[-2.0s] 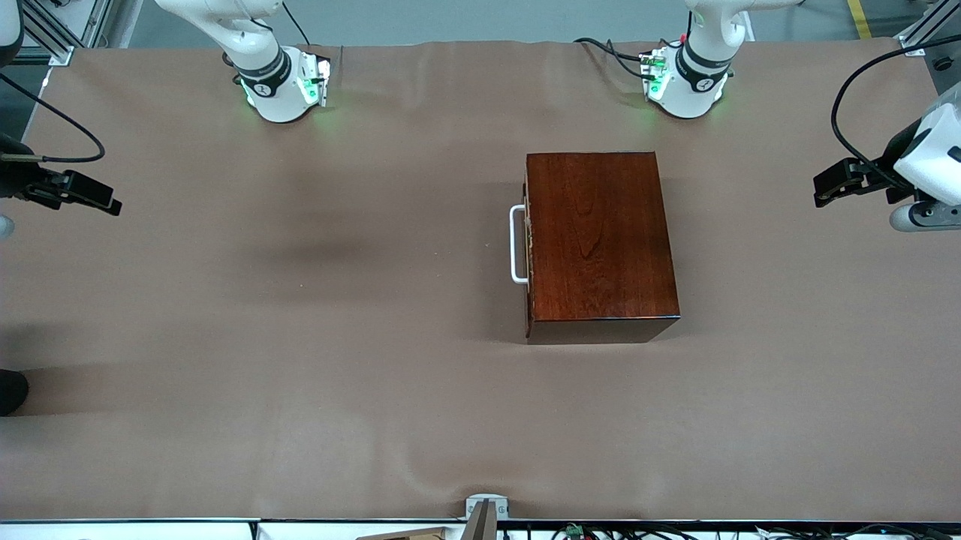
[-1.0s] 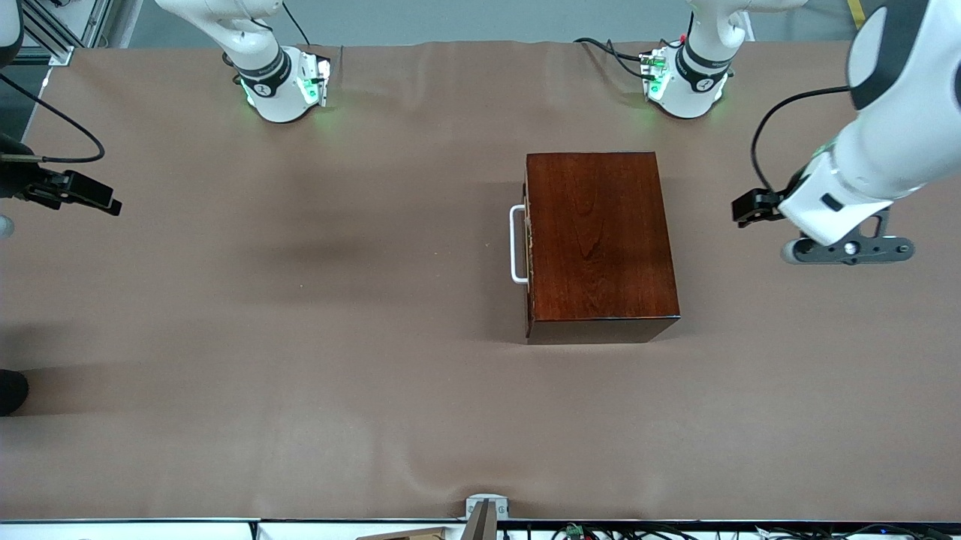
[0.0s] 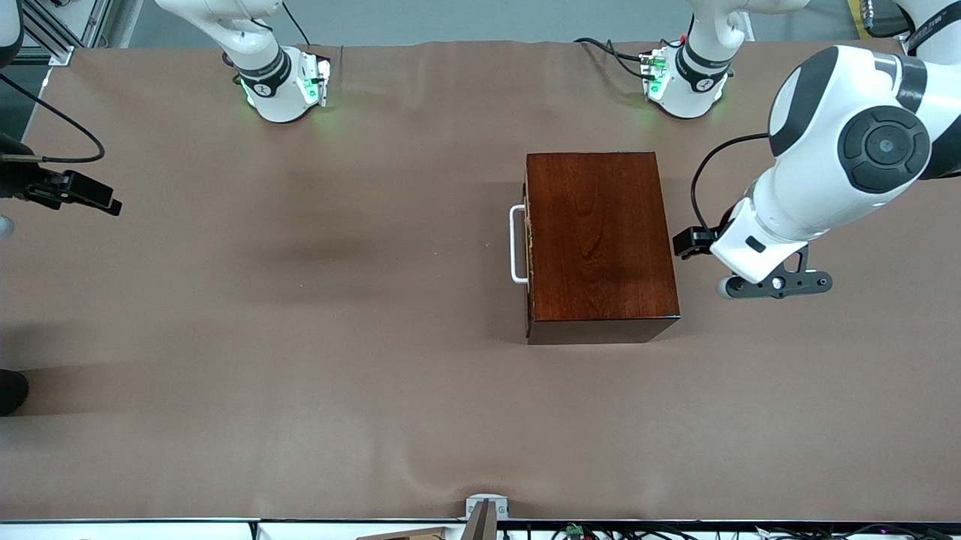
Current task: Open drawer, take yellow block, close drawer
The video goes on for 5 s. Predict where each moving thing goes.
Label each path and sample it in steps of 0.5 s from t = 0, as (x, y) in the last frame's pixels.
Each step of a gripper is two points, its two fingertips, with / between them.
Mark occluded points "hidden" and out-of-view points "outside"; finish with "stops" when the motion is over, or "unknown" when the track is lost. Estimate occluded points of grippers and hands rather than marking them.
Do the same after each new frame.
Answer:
robot's left gripper: (685, 255)/(741, 251) (665, 266)/(719, 257) (627, 263)/(681, 252) (577, 248)/(630, 237) (513, 245)/(564, 236) (465, 236)/(513, 230) (451, 245)/(498, 240) (464, 241)/(507, 237) (473, 242)/(514, 237) (475, 244)/(515, 240) (456, 246)/(496, 242)

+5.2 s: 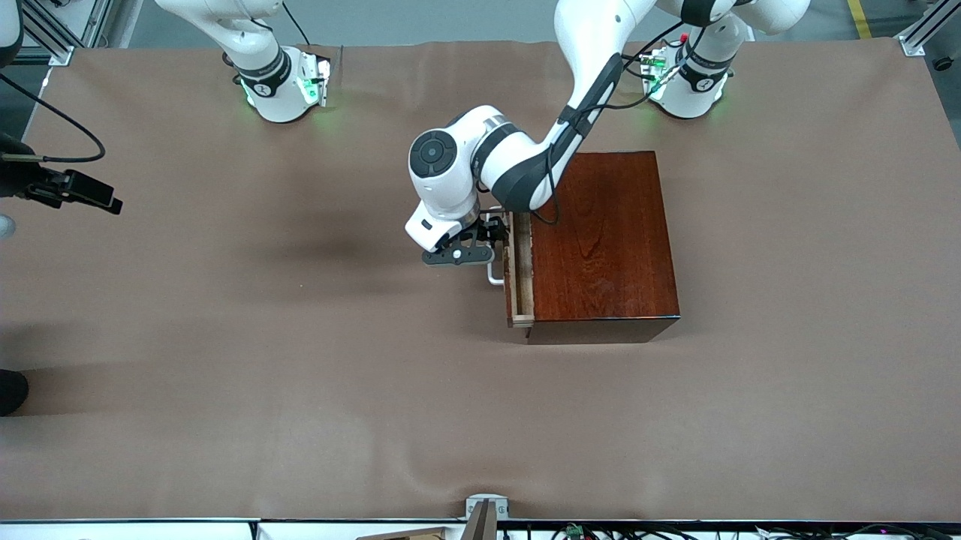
wooden drawer with white handle: (568, 247) (552, 247) (540, 247) (532, 247) (524, 247) (515, 247) stops
yellow block: hidden (526, 287) (520, 287) (513, 287) (504, 288) (495, 288) stops
robot's left gripper: (448, 247)/(490, 244) (432, 248)/(474, 247) (425, 245)/(466, 245) (414, 247)/(456, 248) (401, 243)/(444, 247) (393, 240)/(436, 244) (378, 240)/(425, 245) (424, 287)/(477, 285) (581, 375)/(626, 352) (724, 373)/(771, 352) (799, 306)/(855, 300)
robot's right gripper: (63, 202)/(117, 208) (63, 202)/(117, 208) (63, 202)/(117, 208) (63, 202)/(117, 208) (63, 202)/(117, 208) (63, 202)/(117, 208) (63, 202)/(118, 208) (76, 203)/(128, 209) (191, 186)/(236, 205) (382, 175)/(414, 213) (453, 229)/(460, 275)

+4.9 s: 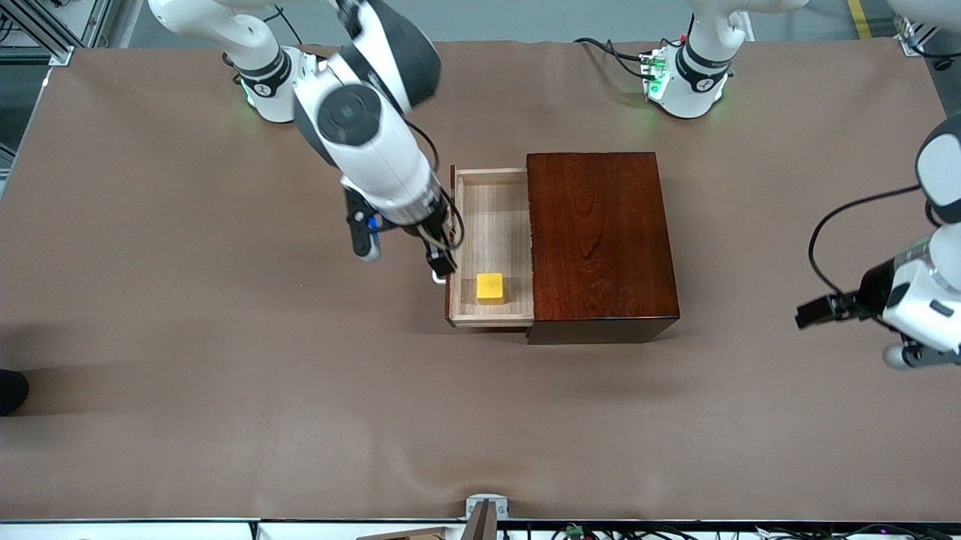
yellow block: (490, 288) (490, 288) (490, 288) (490, 288) (490, 288) (477, 277) (398, 274) (253, 317) (175, 366) (175, 382) (183, 386)
robot's left gripper: (801, 325)/(856, 316) (785, 251)/(842, 248) (779, 216)/(839, 218) (796, 201)/(858, 203) (798, 205)/(861, 206) (796, 217)/(858, 219) (794, 220)/(856, 221) (796, 220)/(858, 222) (796, 221)/(858, 222) (783, 222)/(844, 221) (651, 203)/(707, 193)
robot's right gripper: (438, 218)/(449, 264) (488, 239)/(488, 282) (490, 257)/(487, 299) (488, 266)/(484, 308) (490, 267)/(487, 306) (484, 273)/(482, 298) (398, 246)/(405, 274) (221, 307)/(241, 327) (142, 367)/(167, 373) (161, 384)/(185, 385) (168, 385)/(191, 386)

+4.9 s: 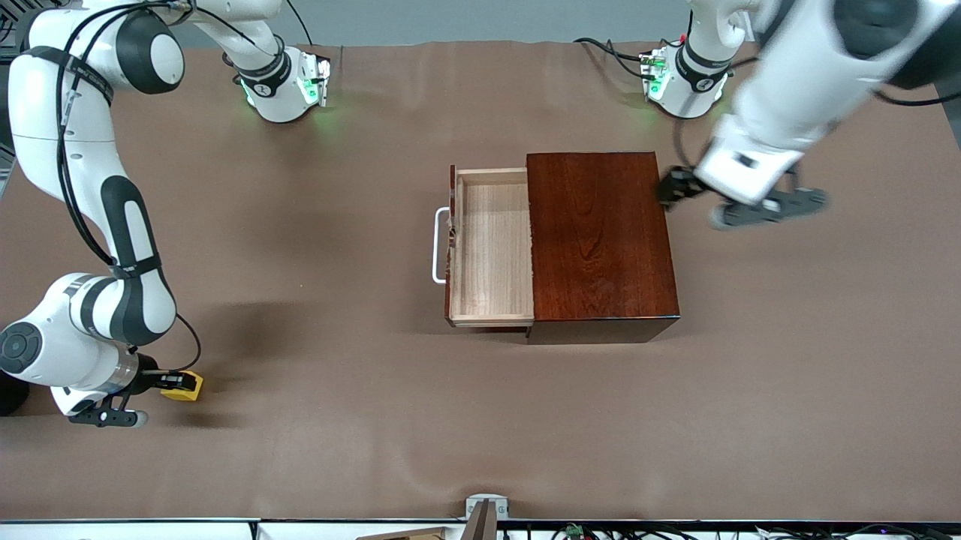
wooden drawer with white handle: (510, 247) (510, 247) (510, 247) (510, 247) (510, 247) (510, 247) (510, 247) (518, 247) (538, 247) (564, 247) (589, 247)
robot's left gripper: (665, 207)/(722, 197) (541, 186)/(589, 167) (462, 192)/(502, 167) (427, 214)/(454, 181) (422, 240)/(434, 202) (431, 249)/(436, 210) (438, 247)/(443, 209) (443, 247)/(445, 208) (471, 247)/(471, 207) (505, 246)/(502, 205) (525, 244)/(520, 203)
robot's right gripper: (167, 384)/(190, 386) (173, 387)/(198, 388) (147, 383)/(188, 385) (95, 316)/(143, 318) (82, 248)/(134, 249) (69, 214)/(124, 214) (78, 214)/(134, 213) (63, 215)/(119, 216) (68, 217)/(124, 217) stops

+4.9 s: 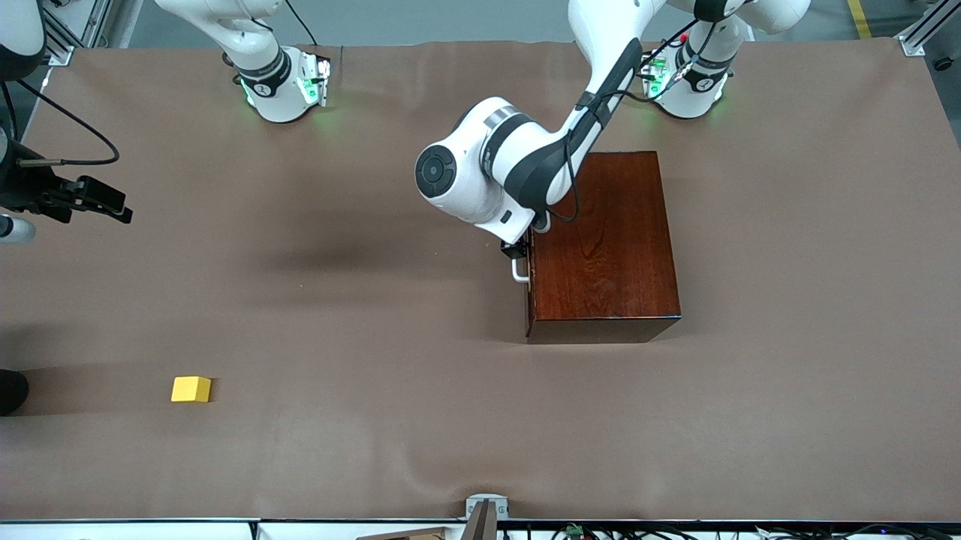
robot's left gripper: (525, 244)/(519, 203) (524, 244)/(518, 202) (528, 254)/(524, 208) (636, 314)/(635, 262) (770, 324)/(782, 270) (814, 279)/(846, 237) (809, 218)/(855, 193) (805, 192)/(864, 186) (808, 177)/(873, 178) (801, 174)/(867, 181) (815, 177)/(880, 181)

